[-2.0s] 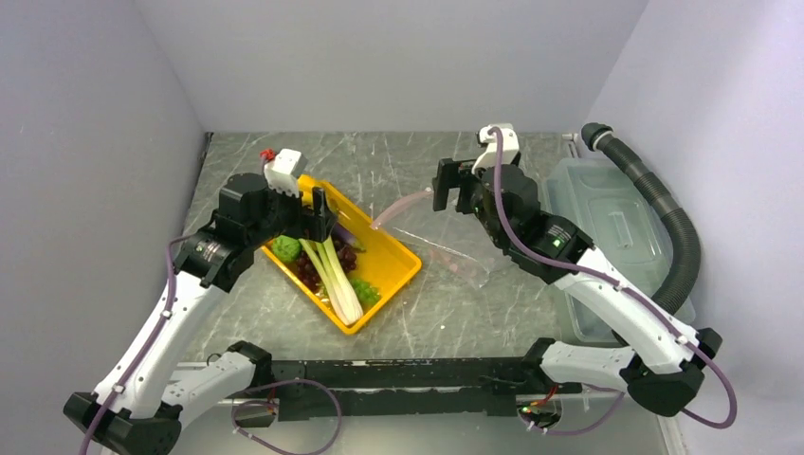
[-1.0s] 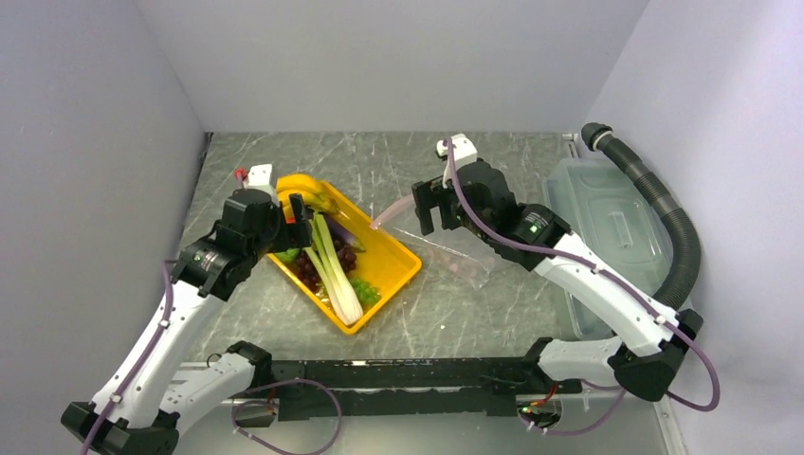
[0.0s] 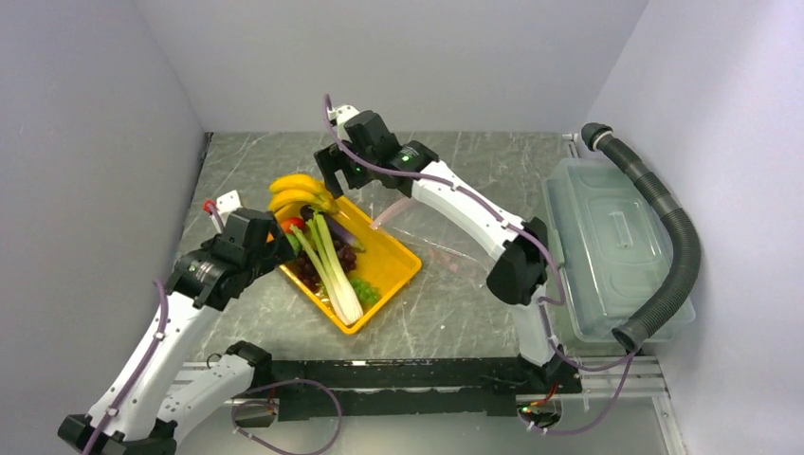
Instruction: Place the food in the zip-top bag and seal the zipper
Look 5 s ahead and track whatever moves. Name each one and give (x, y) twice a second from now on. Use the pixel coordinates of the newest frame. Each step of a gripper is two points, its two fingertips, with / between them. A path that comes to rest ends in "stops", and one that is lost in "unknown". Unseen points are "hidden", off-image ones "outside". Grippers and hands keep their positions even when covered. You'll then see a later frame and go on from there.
yellow banana bunch: (303, 195) (303, 195) (303, 195) (303, 195) (303, 195) (303, 194) (303, 193) (302, 194) (300, 190) (302, 183) (319, 201)
robot's right gripper: (328, 187)/(358, 170) (313, 190)/(339, 173) (300, 188)/(323, 171) (297, 195)/(319, 177) (295, 190)/(313, 176) (296, 189)/(311, 177) (298, 191)/(311, 181) (299, 191)/(308, 183) (298, 194)/(307, 184) (304, 175)/(315, 165) (328, 179)/(340, 171)

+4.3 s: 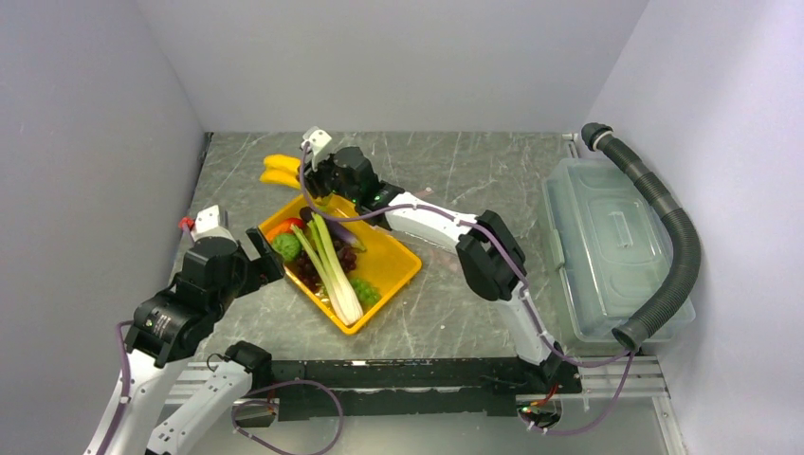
yellow banana bunch: (297, 177) (314, 195) (331, 213) (347, 229) (353, 235) (359, 242) (363, 246) stops
robot's left gripper: (242, 272)/(281, 257) (243, 267)/(282, 253) (247, 252)/(286, 243) (253, 251)/(292, 244) (256, 253)/(294, 246) (257, 254)/(295, 247) (260, 256)/(298, 249) (267, 253)/(304, 247) (275, 251)/(312, 245) stops
robot's right gripper: (298, 178)/(308, 168) (323, 178)/(334, 169) (342, 189)/(355, 186) (366, 232)/(377, 235) (369, 243)/(379, 248) (367, 249)/(387, 257) (369, 239)/(394, 241) (396, 244)/(426, 235) (427, 248)/(459, 232) (425, 251)/(452, 235) (436, 244)/(440, 242)

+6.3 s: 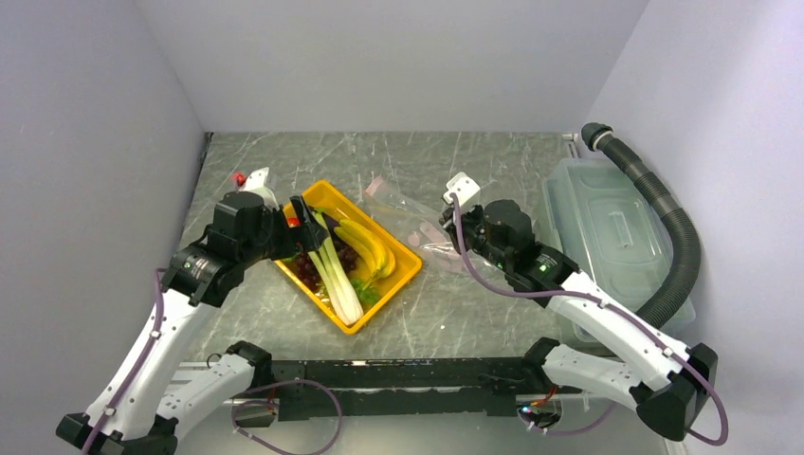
clear zip-top bag with pink zipper: (426, 230) (416, 235) (411, 235) (413, 237) (409, 236) (392, 230) (353, 217) (304, 204) (260, 215) (240, 229) (248, 251)
robot's left gripper: (291, 240)/(326, 233) (303, 230)/(328, 216) (322, 228)/(336, 209) (330, 232)/(339, 217) (336, 235)/(340, 227) (338, 227)/(338, 227) (321, 196)/(321, 196) (278, 183)/(278, 183) (239, 198)/(239, 198) (218, 211)/(218, 211) (225, 231)/(225, 231)
robot's right gripper: (441, 219)/(441, 219) (436, 224)/(436, 224) (429, 224)/(429, 223) (426, 224)/(426, 224) (417, 224)/(417, 224) (416, 227)/(416, 227) (415, 236)/(424, 219) (417, 230)/(433, 208) (400, 210)/(421, 190) (379, 209)/(397, 194) (385, 227)/(399, 217)

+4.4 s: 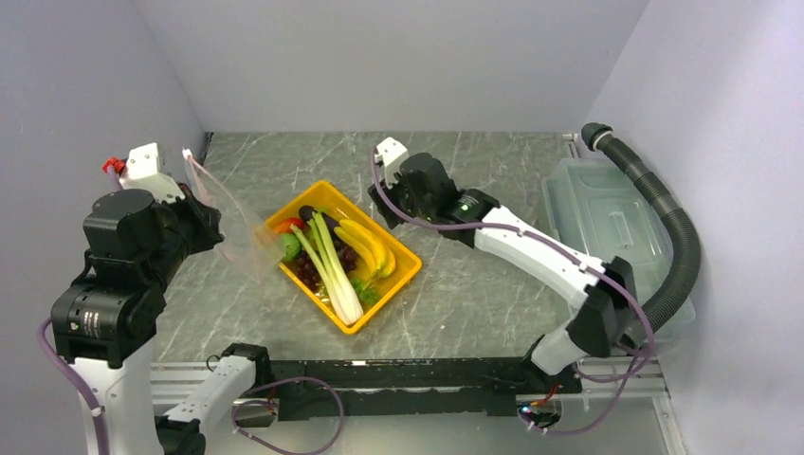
yellow banana bunch: (367, 250) (367, 250) (367, 250) (369, 249) (384, 244) (425, 246) (442, 248) stops
clear zip-top bag with pink zipper: (239, 226) (247, 249) (255, 261) (262, 264) (269, 262) (283, 259) (306, 252) (331, 249) (337, 253) (340, 254) (325, 253)
yellow plastic tray: (337, 256) (337, 256) (337, 256) (339, 255) (355, 248) (398, 244) (417, 243) stops
celery stalk: (332, 270) (332, 270) (332, 270) (332, 268) (342, 260) (380, 254) (397, 253) stops
robot's left gripper: (218, 210)/(218, 210) (224, 231)/(224, 231) (234, 241)/(234, 241) (241, 244)/(241, 244) (250, 243)/(250, 243) (268, 236)/(268, 236) (298, 225)/(298, 225) (313, 223)/(313, 223) (324, 225)/(324, 225) (329, 228)/(329, 228) (305, 222)/(305, 222)
robot's right gripper: (380, 209)/(398, 194) (385, 226)/(399, 217) (386, 240)/(398, 232) (390, 240)/(392, 238) (409, 240)/(410, 240) (452, 249)/(455, 248) (465, 252)/(469, 251) (455, 224)/(476, 221) (403, 219)/(424, 210) (367, 239)/(387, 228) (361, 249)/(380, 239)

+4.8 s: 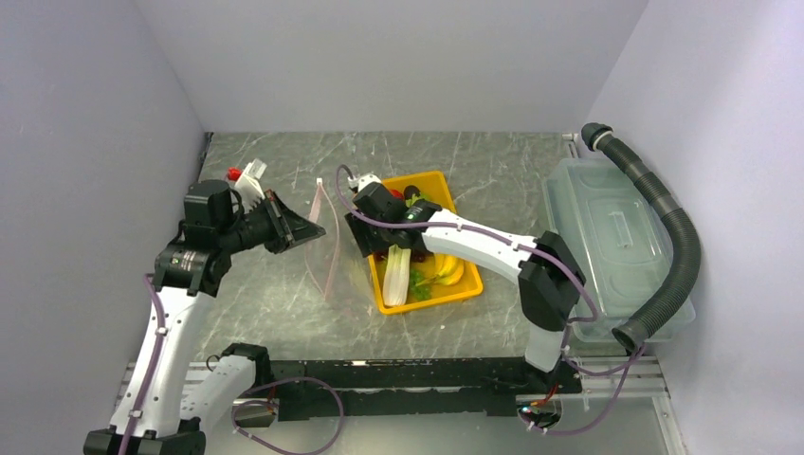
yellow banana bunch: (443, 249) (443, 249) (447, 247) (467, 245) (495, 262) (505, 274) stops
clear zip-top bag with pink zipper: (337, 254) (307, 252) (287, 252) (290, 253) (295, 253) (299, 256) (301, 257) (302, 258) (306, 255) (304, 243) (313, 248)
yellow plastic tray: (418, 243) (418, 243) (422, 241) (440, 238) (471, 245) (481, 254) stops
celery stalk: (398, 253) (398, 253) (403, 251) (424, 248) (449, 254) (459, 260) stops
robot's left gripper: (323, 230)/(323, 230) (285, 220)/(285, 220) (271, 230)/(271, 230) (273, 231)/(273, 231) (279, 230)/(279, 230) (286, 230)/(286, 230) (287, 233)/(287, 233) (288, 232)/(288, 232) (293, 228)/(293, 228) (295, 205)/(295, 205) (319, 207)/(319, 207)
robot's right gripper: (362, 247)/(382, 236) (363, 256)/(379, 249) (372, 254)/(374, 254) (394, 253)/(397, 253) (421, 250)/(424, 250) (433, 253)/(436, 253) (430, 246)/(446, 247) (414, 228)/(441, 230) (411, 213)/(443, 211) (418, 204)/(450, 198) (403, 201)/(432, 194)

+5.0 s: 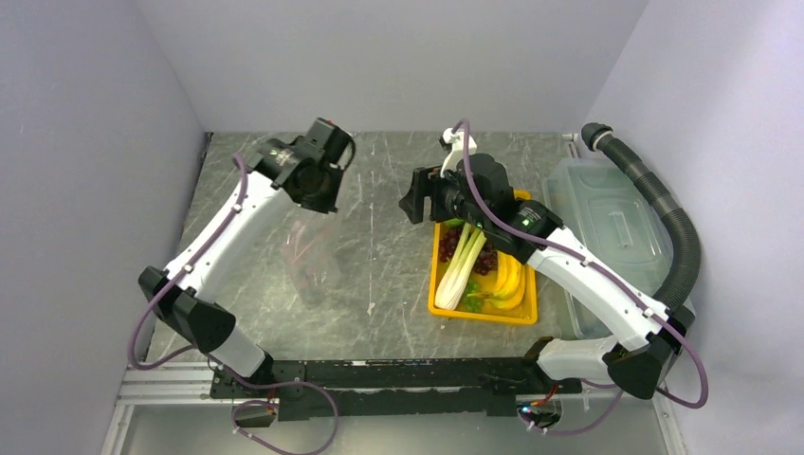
clear zip-top bag with pink zipper: (314, 249) (326, 263) (333, 263) (337, 261) (335, 259) (339, 253) (346, 239) (339, 231) (339, 235) (343, 244) (342, 250)
robot's left gripper: (323, 210)/(323, 210) (359, 222)/(359, 222) (368, 232)/(368, 232) (373, 236)/(373, 236) (366, 234)/(366, 234) (357, 224)/(357, 224) (362, 217)/(362, 217) (357, 201)/(357, 201) (336, 204)/(336, 204) (339, 213)/(339, 213) (338, 216)/(338, 216)
robot's right gripper: (401, 202)/(430, 195) (402, 221)/(426, 219) (391, 230)/(410, 232) (376, 242)/(390, 244) (385, 244)/(385, 244) (392, 246)/(392, 246) (399, 244)/(399, 244) (394, 236)/(394, 236) (385, 239)/(394, 241) (379, 241)/(395, 242) (382, 234)/(401, 233)

